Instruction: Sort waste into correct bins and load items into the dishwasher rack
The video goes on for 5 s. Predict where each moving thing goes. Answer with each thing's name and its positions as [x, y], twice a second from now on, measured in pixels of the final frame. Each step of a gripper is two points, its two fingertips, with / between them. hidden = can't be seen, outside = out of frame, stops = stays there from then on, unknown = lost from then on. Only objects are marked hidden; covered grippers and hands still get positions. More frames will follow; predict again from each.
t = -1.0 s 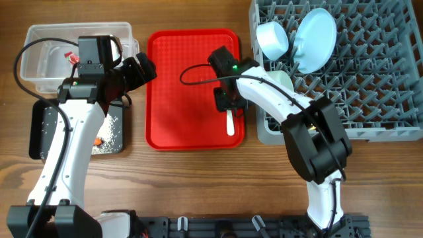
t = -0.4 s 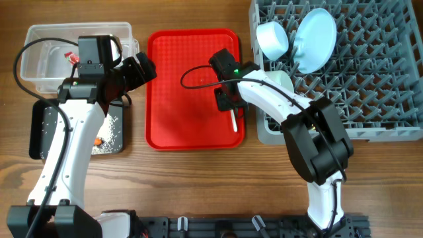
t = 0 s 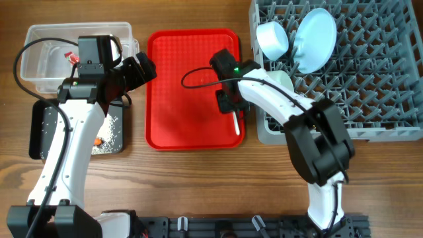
white plastic utensil: [233, 109] hidden [334, 85] [325, 92] [311, 103] [309, 106] stops
robot's right gripper: [233, 102]/[234, 102] [263, 48]/[264, 48] [350, 68]/[350, 69] [340, 81]/[341, 87] [331, 66]/[345, 97] [315, 74]/[347, 90] [312, 77]/[353, 79] [296, 116]/[333, 111] [303, 120]/[338, 121] stops

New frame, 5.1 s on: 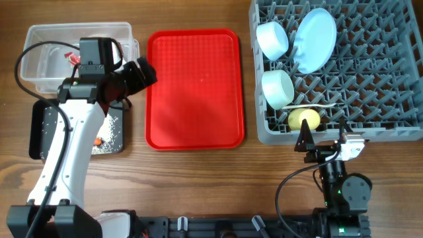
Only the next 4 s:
robot's left gripper: [126, 87]/[154, 72] [113, 77]/[144, 68] [106, 113]/[138, 106] [100, 122]/[132, 116] [104, 127]/[135, 121] stops

